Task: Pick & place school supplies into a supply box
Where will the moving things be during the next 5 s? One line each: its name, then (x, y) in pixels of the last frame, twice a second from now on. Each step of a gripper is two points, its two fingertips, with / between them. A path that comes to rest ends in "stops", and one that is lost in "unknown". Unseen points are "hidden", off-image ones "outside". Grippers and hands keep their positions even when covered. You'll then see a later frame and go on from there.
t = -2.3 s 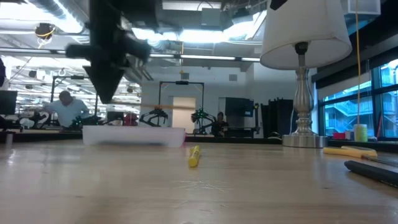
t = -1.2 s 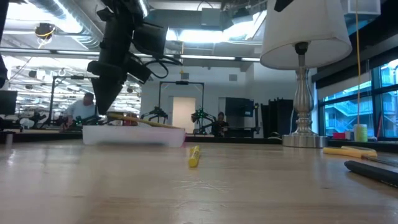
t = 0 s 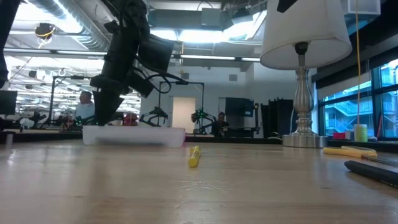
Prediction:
robot's left gripper: (101, 124)/(101, 125) (102, 102)/(102, 102) (165, 48)/(166, 44) (177, 32)/(178, 28) (177, 33)/(178, 29) (177, 33)/(178, 29) (177, 33)/(178, 29) (177, 33)/(178, 29) (179, 31)/(180, 27) outside outside
robot's right gripper: outside/(281, 12) (340, 27)/(336, 36) outside outside outside outside outside outside (387, 87)/(387, 91) outside outside

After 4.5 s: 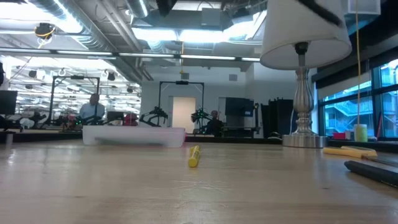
thin dark pen: hidden hidden hidden hidden hidden hidden hidden (168, 73) (140, 116) hidden hidden
robot's left gripper: outside outside outside outside outside outside outside (185, 64)/(185, 62) (136, 113)/(136, 113) (128, 134)/(128, 135) (126, 137)/(126, 138)
robot's right gripper: outside outside outside outside outside outside outside outside outside/(269, 6) stops

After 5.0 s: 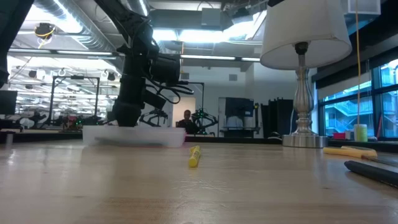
robot's left gripper: (126, 137)/(126, 138) (130, 130)/(129, 132) (157, 121)/(157, 120) (160, 129)/(160, 129) (157, 137)/(157, 137) (149, 138)/(149, 138) (148, 137)/(148, 137) (158, 105)/(158, 105) (211, 65)/(211, 64) (203, 108)/(212, 100) (217, 102)/(227, 94)
robot's right gripper: outside/(269, 6) outside/(269, 6) outside/(270, 6) outside/(270, 6) outside/(270, 6) outside/(270, 6) outside/(270, 6) outside/(275, 11) outside/(284, 8) outside/(292, 2) outside/(294, 1)

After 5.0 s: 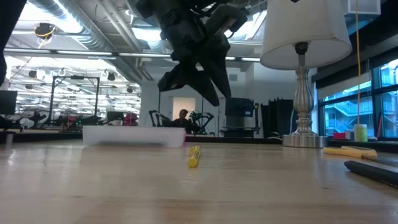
yellow highlighter: (194, 156) (194, 156) (194, 156) (194, 156) (194, 156) (197, 157) (193, 156) (193, 156) (192, 156) (190, 157) (182, 155)
robot's left gripper: (217, 102)/(227, 94) (215, 105)/(226, 96) (221, 99)/(241, 82) (192, 114)/(218, 106) (185, 136)/(211, 135) (173, 148)/(199, 149) (170, 160)/(196, 162) (178, 152)/(204, 152) (180, 150)/(206, 151) (180, 153)/(200, 153) (186, 152)/(195, 152)

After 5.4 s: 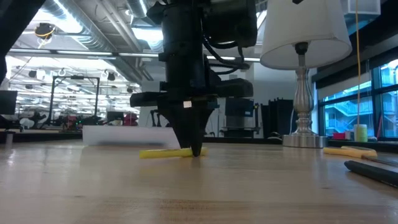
yellow highlighter: (173, 153) (164, 96) (146, 43) (158, 82) (162, 121) hidden hidden hidden hidden hidden hidden
robot's left gripper: (187, 152)/(192, 152) (190, 90)/(193, 89) (162, 41)/(163, 40) (173, 86)/(174, 85) (175, 122)/(176, 122) (165, 130)/(165, 130) (159, 136)/(159, 136) (157, 137)/(157, 136) (157, 137)/(157, 136) (148, 138)/(148, 137) (146, 134)/(146, 134)
robot's right gripper: outside/(296, 3) outside/(300, 6) outside/(297, 8) outside/(291, 9) outside/(287, 11) (284, 4)/(282, 17) (279, 8)/(278, 20) stops

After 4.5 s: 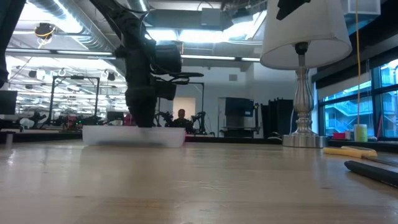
robot's left gripper: (148, 138)/(148, 137) (146, 134)/(146, 134) (176, 85)/(178, 81) (204, 25)/(205, 12) outside outside (201, 8)/outside (201, 8)/outside (201, 8)/outside (201, 7)/outside outside
robot's right gripper: (279, 8)/(278, 20) (279, 8)/(279, 20) (287, 2)/(284, 18) outside/(305, 12) outside/(338, 16) outside/(355, 68) outside/(355, 142) (395, 187)/(341, 175) (393, 193)/(370, 188) (391, 184)/(373, 181) (385, 125)/(370, 125)

